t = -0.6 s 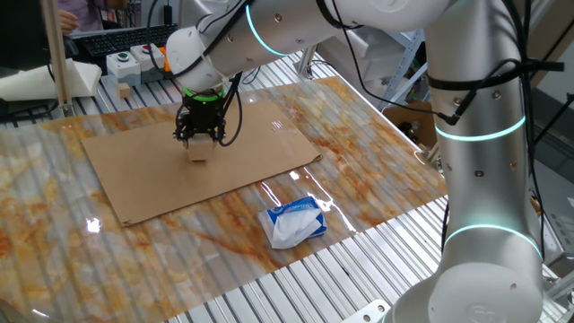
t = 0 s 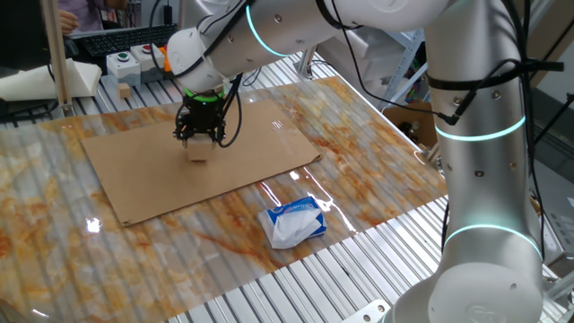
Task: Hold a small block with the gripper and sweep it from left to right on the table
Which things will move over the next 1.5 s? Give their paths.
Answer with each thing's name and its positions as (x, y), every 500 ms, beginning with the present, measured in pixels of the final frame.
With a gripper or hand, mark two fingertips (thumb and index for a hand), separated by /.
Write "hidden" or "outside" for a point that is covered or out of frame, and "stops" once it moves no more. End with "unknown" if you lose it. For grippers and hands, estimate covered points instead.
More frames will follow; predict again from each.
human hand: (74, 16)/(77, 21) (74, 16)/(77, 21) (78, 15)/(82, 20) (97, 12)/(100, 18)
gripper: (188, 147)/(210, 147) (183, 145)/(213, 146) (181, 142)/(211, 145) (182, 125)/(221, 130)

